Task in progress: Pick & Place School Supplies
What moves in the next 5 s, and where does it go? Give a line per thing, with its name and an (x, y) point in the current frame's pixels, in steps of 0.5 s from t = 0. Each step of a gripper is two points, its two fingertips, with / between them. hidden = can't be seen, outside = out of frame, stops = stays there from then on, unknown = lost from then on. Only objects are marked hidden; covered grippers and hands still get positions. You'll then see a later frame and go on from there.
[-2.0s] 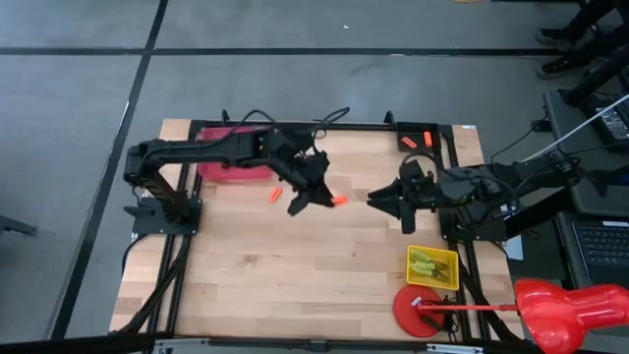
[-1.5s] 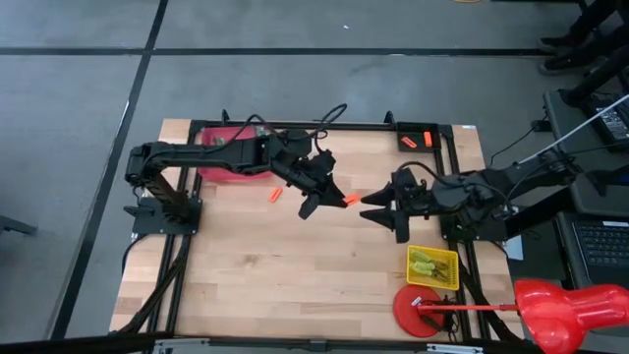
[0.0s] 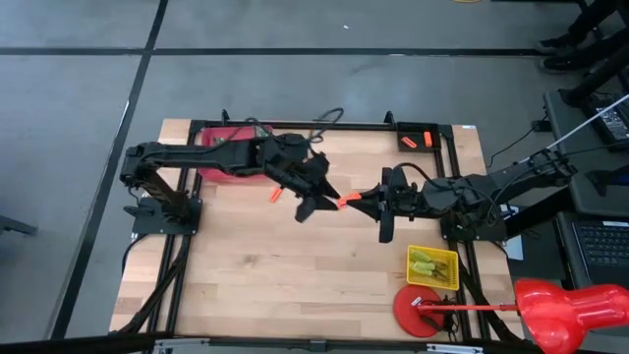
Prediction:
small orange eraser: (348, 200) hidden hidden hidden hidden hidden hidden hidden (407, 147) stops
small orange eraser: (275, 195) (275, 195) (275, 195) (275, 195) (275, 195) (275, 195) (275, 195) hidden hidden hidden (309, 209)
robot's left gripper: (341, 202)/(340, 210) (295, 169)/(301, 183) (289, 179)/(295, 190) (286, 186)/(293, 196) (284, 192)/(291, 202) (258, 203)/(266, 211) (269, 200)/(279, 207) (271, 187)/(281, 195) (269, 188)/(278, 198) (275, 194)/(282, 201) (288, 203)/(291, 206)
robot's right gripper: (347, 202)/(348, 201) (390, 157)/(392, 157) (422, 126)/(424, 126) (417, 128)/(419, 128) (415, 132)/(423, 132) (366, 154)/(375, 148) (374, 158)/(381, 155) (376, 161)/(383, 157) (375, 165)/(381, 161) stops

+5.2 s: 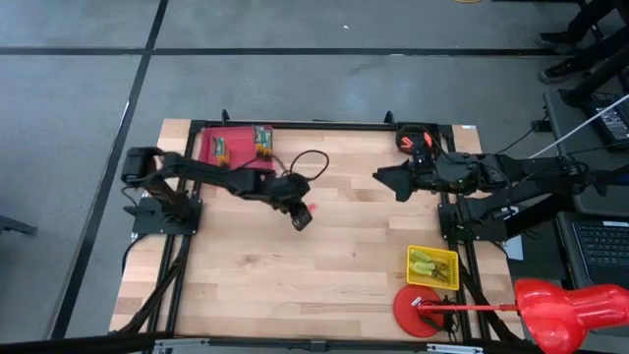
small orange eraser: (309, 209) (325, 208) (332, 207) (333, 208) (333, 208) (330, 203) (347, 188) hidden hidden hidden hidden
robot's left gripper: (304, 210)/(306, 213) (322, 210)/(323, 214) (333, 205)/(334, 210) (333, 207)/(334, 212) (333, 207)/(334, 212) (327, 198)/(330, 207) (298, 177)/(304, 190) (264, 172)/(272, 180) (264, 179)/(272, 186) (264, 191)/(272, 198) (261, 192)/(268, 200)
robot's right gripper: (372, 174)/(377, 170) (365, 199)/(369, 197) (342, 208)/(349, 207) (331, 207)/(337, 205) (334, 207)/(336, 206) (333, 204)/(334, 204) (343, 192)/(344, 192) (395, 142)/(396, 142) (425, 125)/(427, 126) (414, 125)/(415, 125) (410, 133)/(418, 135)

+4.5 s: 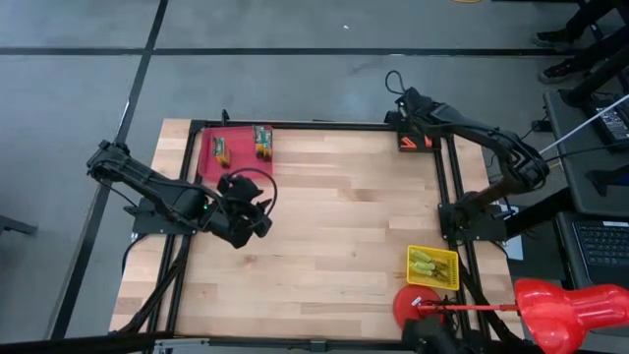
robot's left gripper: (264, 191)/(272, 198) (261, 192)/(268, 200) (282, 209)/(282, 215) (273, 198)/(272, 201) (260, 205)/(260, 208) (252, 195)/(252, 195) stops
robot's right gripper: (414, 125)/(415, 125) (410, 133)/(418, 135) (410, 126)/(418, 124) (428, 127)/(432, 124) (435, 123)/(436, 119) (435, 127)/(435, 121) (435, 130)/(434, 123) (394, 156)/(393, 148) (370, 188)/(371, 174) (389, 195)/(389, 182) (398, 196)/(399, 181)

